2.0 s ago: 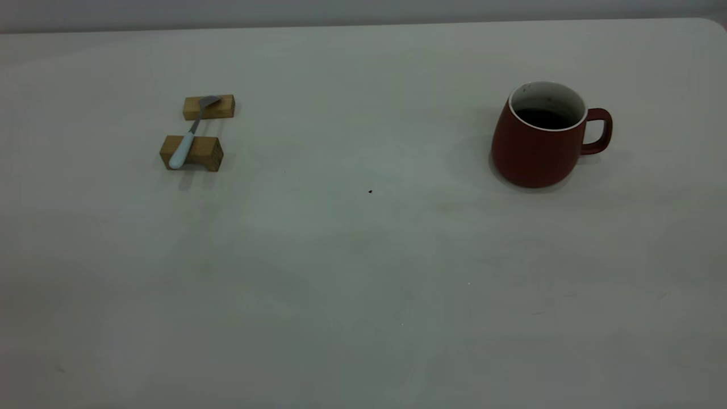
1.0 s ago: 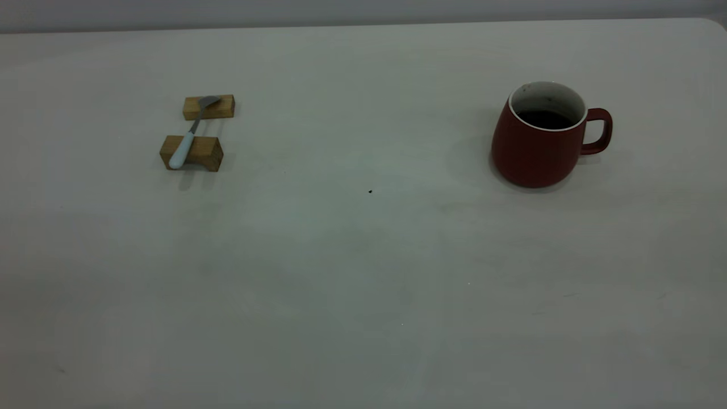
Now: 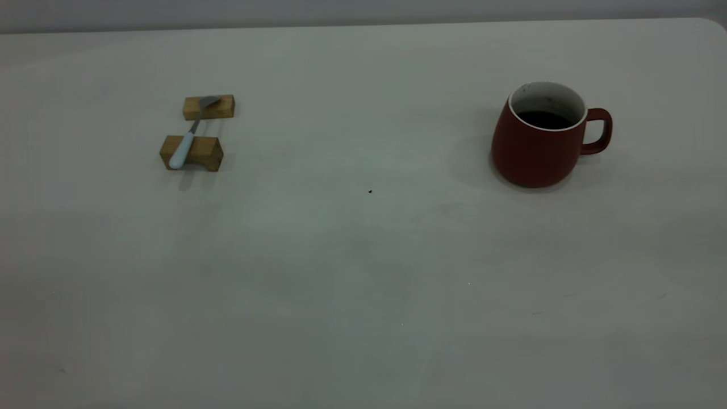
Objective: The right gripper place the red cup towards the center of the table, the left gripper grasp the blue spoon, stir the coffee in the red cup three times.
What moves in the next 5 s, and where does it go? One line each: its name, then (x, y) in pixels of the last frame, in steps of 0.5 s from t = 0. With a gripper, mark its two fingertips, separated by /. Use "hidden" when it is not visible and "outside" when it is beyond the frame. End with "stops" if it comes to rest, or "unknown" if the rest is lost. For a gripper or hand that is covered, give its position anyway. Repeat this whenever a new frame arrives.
red cup: (543, 134) (543, 134) (543, 134) (543, 134) (543, 134) (520, 136) (497, 139) (469, 141) (434, 144) (403, 146) (399, 144)
robot's right gripper: outside outside outside (637, 114)/(641, 78) (615, 123)/(609, 87) (591, 143)/(578, 108) (554, 148)/(544, 115) (507, 146)/(503, 122) (472, 156)/(470, 131) (444, 155)/(445, 130) (442, 146)/(445, 122)

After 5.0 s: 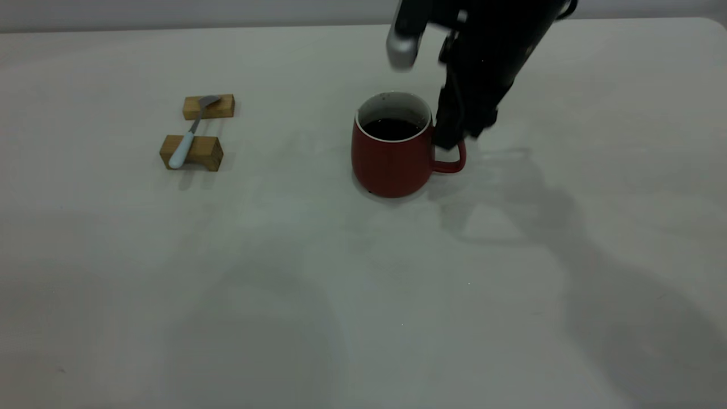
robot's left gripper: outside outside outside outside outside outside outside outside outside outside (43, 90)/(109, 87)
robot's right gripper: (442, 140)/(446, 116) outside outside outside outside outside stops

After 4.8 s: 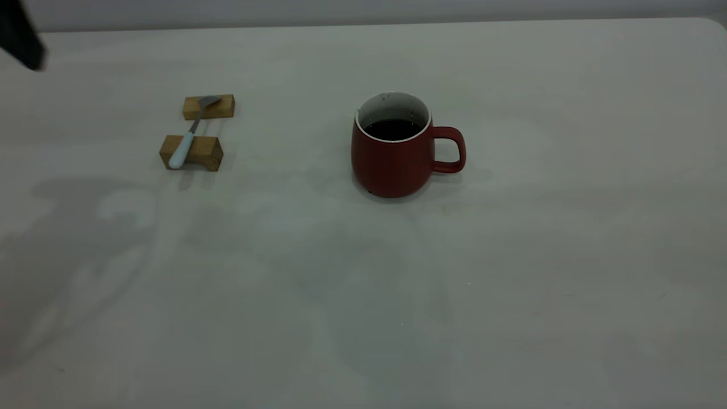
blue-handled spoon: (192, 133) (192, 133) (192, 133) (191, 132) (226, 101) (282, 54) (323, 52) (355, 78) (380, 98) (383, 106) (385, 114)
robot's left gripper: outside/(49, 61) (111, 130)/(168, 129) (148, 158)/(197, 156) (164, 167)/(193, 166) (174, 142)/(189, 139) (279, 33)/(287, 23) outside (410, 17)/(410, 10) (412, 37)/(411, 27) (436, 37)/(435, 30) (414, 71)/(414, 62)

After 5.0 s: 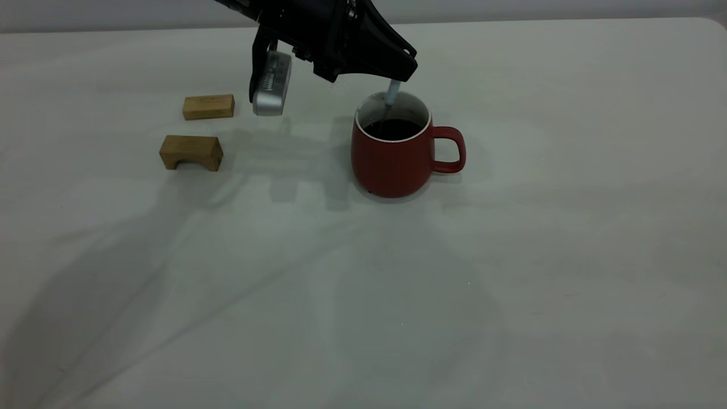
blue-handled spoon: (385, 114) (396, 112) (408, 110) (411, 110) (384, 117) (408, 116) (403, 119) (396, 116) (405, 114) (413, 118) (413, 118)
robot's left gripper: (414, 71)/(414, 62) (449, 65)/(448, 57) (415, 74)/(415, 64) (441, 73)/(442, 63) (409, 78)/(411, 68) (450, 58)/(450, 49) (416, 85)/(417, 75) (413, 93)/(423, 64) (345, 65)/(376, 31) outside outside

